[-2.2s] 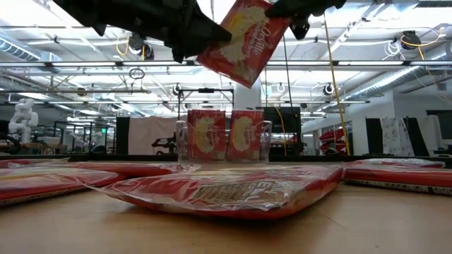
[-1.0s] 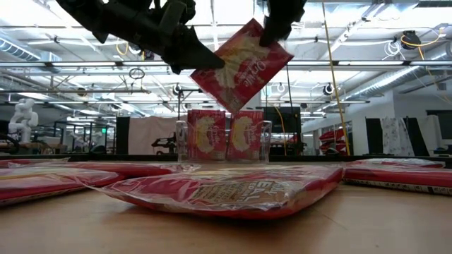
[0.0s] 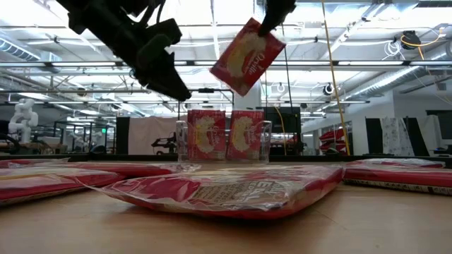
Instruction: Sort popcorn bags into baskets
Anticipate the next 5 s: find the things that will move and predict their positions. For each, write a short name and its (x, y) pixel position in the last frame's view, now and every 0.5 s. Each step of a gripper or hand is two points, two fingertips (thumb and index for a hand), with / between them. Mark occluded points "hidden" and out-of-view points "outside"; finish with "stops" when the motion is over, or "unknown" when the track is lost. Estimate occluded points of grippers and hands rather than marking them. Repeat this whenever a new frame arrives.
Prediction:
red popcorn bag: (248, 56) (250, 102) (250, 117) (253, 125) (254, 131) (252, 134) (251, 135) (251, 135) (252, 135) (254, 133) (249, 143)
clear plastic basket: (224, 142) (224, 142) (224, 142) (230, 142) stops
robot's left gripper: (187, 100)/(191, 97) (191, 90)/(194, 88) (191, 91)/(194, 89) (192, 91)/(194, 88) (192, 91)/(194, 88) (191, 92)/(193, 89) stops
robot's right gripper: (259, 38)/(259, 38) (255, 86)/(255, 86) (255, 100)/(255, 100) (259, 109)/(259, 109) (257, 112)/(257, 112) (253, 111)/(253, 110) (242, 91)/(244, 90) (232, 122)/(233, 121) (248, 136)/(248, 136) (253, 121)/(253, 121) (244, 120)/(244, 120)

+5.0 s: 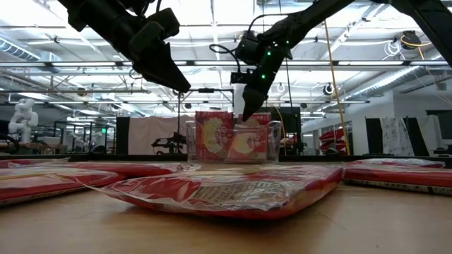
red popcorn bag: (249, 143) (249, 143) (249, 143) (248, 143) (248, 143) (249, 143) (251, 142) (253, 142) (254, 134) (255, 124) (258, 111)
robot's left gripper: (189, 91)/(190, 88) (187, 93)/(188, 90) (194, 87)/(196, 86) (195, 110)/(197, 109) (198, 112)/(200, 113) (195, 114)/(197, 115) (197, 111)/(200, 112) (197, 111)/(200, 112) (204, 100)/(207, 100) (200, 95)/(204, 94) (206, 69)/(211, 65)
robot's right gripper: (244, 120)/(244, 120) (240, 101)/(241, 101) (243, 103)/(243, 104) (239, 137)/(239, 137) (245, 104)/(245, 104) (251, 115)/(251, 115) (257, 121)/(258, 119) (258, 133)/(258, 129) (257, 126)/(257, 125) (256, 98)/(256, 98) (262, 94)/(262, 94)

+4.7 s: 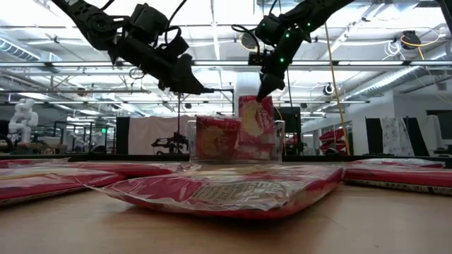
red popcorn bag: (256, 120) (259, 105) (270, 89) (278, 81) (280, 78) (280, 78) (280, 78) (276, 79) (270, 81) (261, 93) (257, 123)
red popcorn bag: (254, 143) (254, 144) (253, 144) (252, 145) (252, 145) (252, 145) (252, 145) (253, 140) (255, 131) stops
human hand on the left: outside outside outside outside (194, 0)/(194, 33) (213, 0)/(208, 61) (225, 22)/(215, 78) (196, 23)/(187, 52) (143, 0)/(138, 4) outside outside
robot's left gripper: (202, 93)/(207, 91) (214, 66)/(219, 61) (229, 101)/(234, 97) (235, 115)/(239, 113) (239, 117)/(244, 115) (241, 125)/(244, 124) (243, 130)/(245, 131) (245, 129)/(245, 129) (250, 102)/(250, 102) (249, 102)/(249, 102) (253, 98)/(253, 98)
robot's right gripper: (258, 99)/(258, 99) (263, 84)/(263, 84) (277, 64)/(277, 64) (286, 60)/(286, 60) (288, 56)/(288, 56) (288, 56)/(288, 56) (287, 56)/(287, 56) (288, 56)/(288, 56) (280, 59)/(280, 59) (271, 73)/(271, 73) (264, 100)/(264, 100)

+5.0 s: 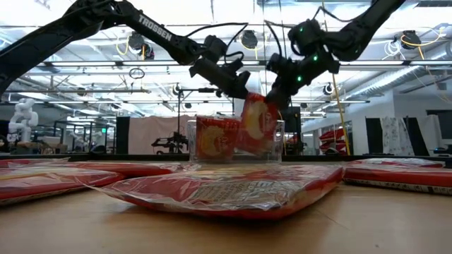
red popcorn bag: (257, 123) (258, 128) (259, 129) (260, 129) (260, 134) stops
human hand on the left: outside outside outside outside outside outside (60, 0)/(74, 7) (97, 0)/(124, 25) (117, 30)/(153, 58) (143, 58)/(170, 81) (138, 45)/(167, 75)
robot's left gripper: (253, 98)/(253, 98) (260, 96)/(260, 96) (258, 100)/(258, 100) (255, 102)/(255, 102) (251, 107)/(251, 107) (232, 103)/(235, 102) (216, 126)/(218, 126) (226, 126)/(226, 126) (231, 132)/(232, 132) (236, 134)/(236, 134) (238, 135)/(239, 135)
robot's right gripper: (264, 100)/(264, 100) (265, 109)/(265, 109) (267, 109)/(267, 109) (267, 105)/(267, 105) (264, 104)/(266, 100) (262, 98)/(265, 93) (262, 80)/(266, 77) stops

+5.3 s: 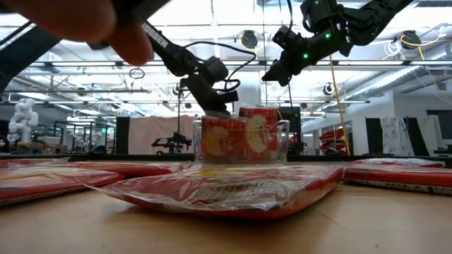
human hand on the left: (102, 27)/(141, 58) (117, 114)/(154, 102) (194, 83)/(201, 81) outside outside outside outside outside outside outside outside
robot's left gripper: (232, 134)/(232, 134) (233, 140)/(233, 140) (240, 135)/(240, 135) (229, 126)/(229, 126) (220, 92)/(219, 91) (224, 109)/(225, 115) (215, 121)/(215, 124) (216, 115)/(216, 115) (212, 106)/(213, 109) (208, 86)/(212, 89) (219, 73)/(222, 72)
robot's right gripper: (262, 78)/(265, 75) (262, 78)/(265, 75) (262, 77)/(265, 74) (262, 78)/(265, 75) (262, 80)/(266, 77) (263, 87)/(266, 84) (262, 85)/(265, 82) (262, 85)/(265, 82) (262, 85)/(265, 82) (265, 86)/(268, 83) (301, 100)/(301, 99)

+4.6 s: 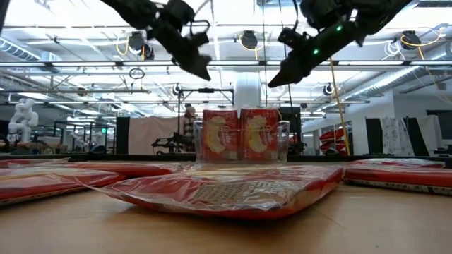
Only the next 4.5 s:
red popcorn bag: (395, 164) (395, 164) (395, 164) (395, 164) (391, 165) (384, 165) (384, 165) (388, 166) stops
robot's left gripper: (207, 78)/(211, 80) (222, 71)/(224, 70) (232, 70)/(233, 68) (241, 56)/(242, 53) (241, 53)/(243, 50) (259, 45)/(261, 42) (281, 92)/(283, 97) (284, 89)/(286, 93) (289, 98)/(291, 104) (304, 122)/(306, 136)
robot's right gripper: (268, 85)/(271, 83) (316, 109)/(315, 108) (387, 122)/(378, 120) (401, 161)/(389, 152) (390, 165)/(390, 165) (353, 135)/(353, 135) (374, 139)/(372, 139) (381, 174)/(368, 163) (353, 159)/(353, 159) (346, 133)/(346, 133)

